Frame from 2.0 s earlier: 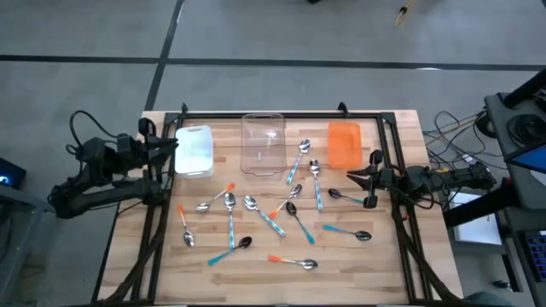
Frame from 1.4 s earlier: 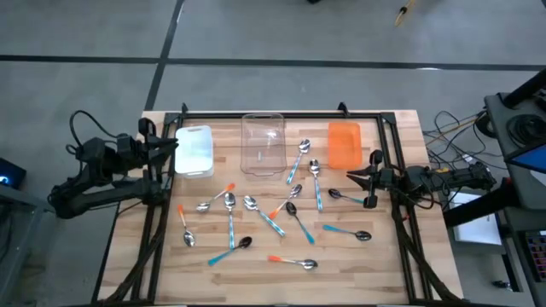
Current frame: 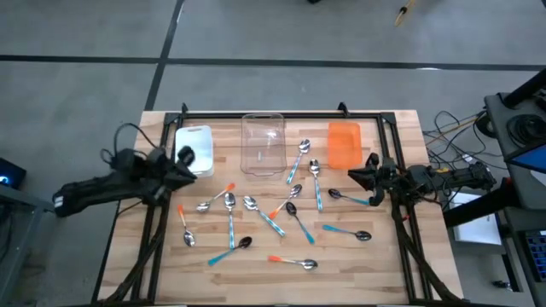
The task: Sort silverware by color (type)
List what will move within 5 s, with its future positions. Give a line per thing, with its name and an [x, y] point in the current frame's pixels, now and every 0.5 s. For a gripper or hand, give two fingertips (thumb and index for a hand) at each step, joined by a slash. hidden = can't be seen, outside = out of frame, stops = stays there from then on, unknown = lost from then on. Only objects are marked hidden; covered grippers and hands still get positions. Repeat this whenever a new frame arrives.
robot's left gripper: [199, 180]/[197, 182] [201, 190]/[200, 192] [201, 190]/[199, 192] [192, 180]/[190, 182] [204, 148]/[204, 150] [199, 143]/[199, 146] stops
robot's right gripper: [343, 177]/[343, 176] [348, 168]/[348, 166] [343, 159]/[344, 158] [336, 160]/[337, 159] [321, 167]/[322, 166] [319, 175]/[320, 175] [317, 187]/[318, 186] stops

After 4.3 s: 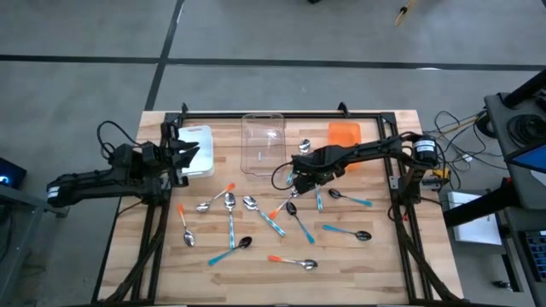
spoon with blue patterned handle: [317, 184] [317, 184] [318, 184] [317, 183] [312, 175] [308, 163] [294, 146] [271, 135] [258, 133] [256, 137] [258, 142]
robot's right gripper: [311, 185]/[318, 181] [313, 185]/[319, 183] [316, 183]/[317, 183] [314, 182]/[315, 182] [308, 175]/[309, 175] [306, 161]/[307, 161] [290, 144]/[291, 143] [264, 131]/[265, 131] [254, 131]/[254, 131] [255, 137]/[255, 137] [257, 142]/[258, 142]

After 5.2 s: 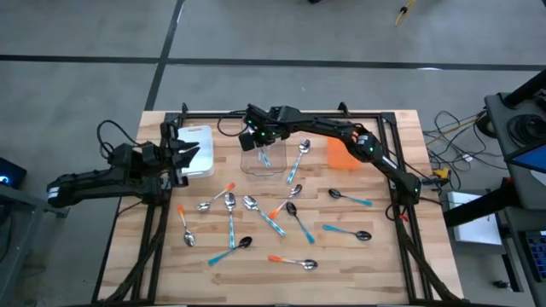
spoon with blue patterned handle: [258, 143] [263, 149] [264, 151] stops
robot's left gripper: [200, 144]/[201, 146] [200, 144]/[201, 146] [200, 144]/[201, 146] [200, 144]/[201, 146] [200, 144]/[201, 146] [200, 144]/[201, 146] [200, 144]/[200, 146] [198, 142]/[198, 145] [204, 144]/[204, 146] [224, 154]/[224, 156] [218, 170]/[219, 172]
robot's right gripper: [258, 143]/[258, 143] [263, 150]/[263, 150] [263, 150]/[264, 150] [265, 151]/[266, 151] [265, 152]/[265, 152] [264, 152]/[266, 152] [261, 149]/[264, 147] [266, 155]/[267, 153] [284, 185]/[284, 182] [293, 189]/[294, 186] [300, 187]/[301, 184]

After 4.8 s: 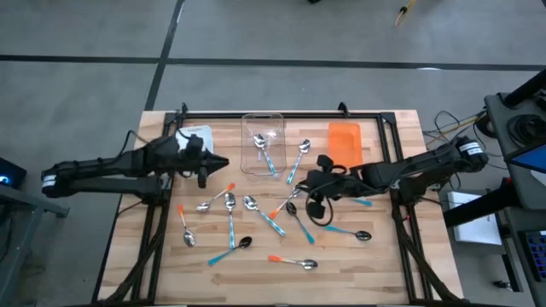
hand on the right: outside outside outside [92, 40]/[102, 36] outside [327, 40]/[322, 45] [403, 23]/[397, 28] [495, 9]/[488, 14] [541, 9]/[536, 13] outside outside
robot's left gripper: [229, 162]/[229, 163] [208, 181]/[209, 182] [208, 193]/[208, 195] [210, 205]/[211, 207] [215, 198]/[215, 201] [215, 192]/[217, 198] [215, 193]/[217, 199] stops

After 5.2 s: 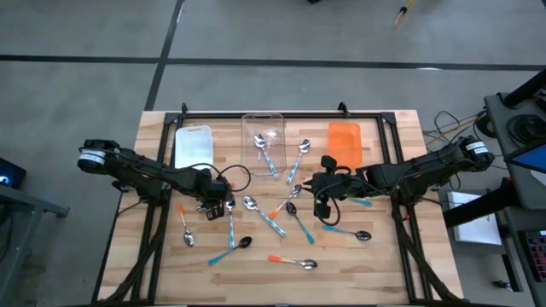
spoon with orange handle: [215, 199] [212, 195] [205, 191] [201, 188] [201, 177] [195, 154] [191, 142] [192, 145] [193, 147] stops
hand on the left: outside outside outside outside outside outside [145, 305]/[138, 300] [163, 303]/[157, 295] [167, 302]/[162, 294] [171, 303]/[164, 296] [174, 303]/[166, 296]
hand on the right: outside outside outside outside outside outside [507, 19]/[509, 25] [393, 29]/[396, 35] [284, 39]/[288, 46] [164, 89]/[170, 95] [87, 162]/[94, 167]
robot's left gripper: [216, 196]/[217, 199] [216, 198]/[216, 198] [210, 197]/[210, 197] [199, 189]/[199, 189] [201, 168]/[201, 168] [188, 146]/[188, 146] [190, 138]/[190, 138] [191, 142]/[191, 142] [192, 144]/[192, 144] [193, 145]/[193, 145] [195, 148]/[195, 148]

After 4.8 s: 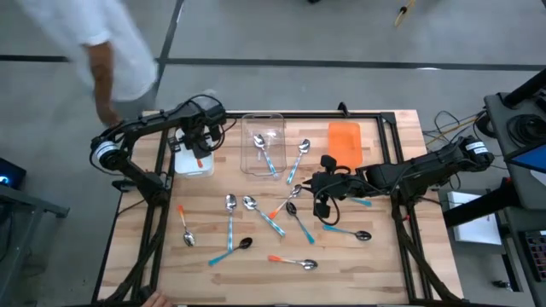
hand on the right: [109, 125]/[119, 127] [54, 218]/[56, 228] [30, 207]/[30, 218] [48, 72]/[53, 78] outside outside outside outside outside outside outside
robot's left gripper: [195, 147]/[194, 147] [197, 149]/[196, 149] [199, 150]/[197, 151] [200, 149]/[196, 151] [200, 142]/[200, 145] [214, 130]/[216, 133] [246, 141]/[247, 146] [258, 143]/[259, 147] [258, 143]/[259, 148] [252, 140]/[254, 145] [249, 144]/[250, 149]
robot's right gripper: [302, 187]/[302, 184] [302, 187]/[303, 184] [302, 187]/[303, 184] [302, 187]/[303, 184] [302, 187]/[303, 184] [302, 187]/[303, 184] [301, 185]/[303, 183] [313, 203]/[314, 201] [345, 195]/[347, 193] [344, 196]/[346, 191] [350, 201]/[351, 193]

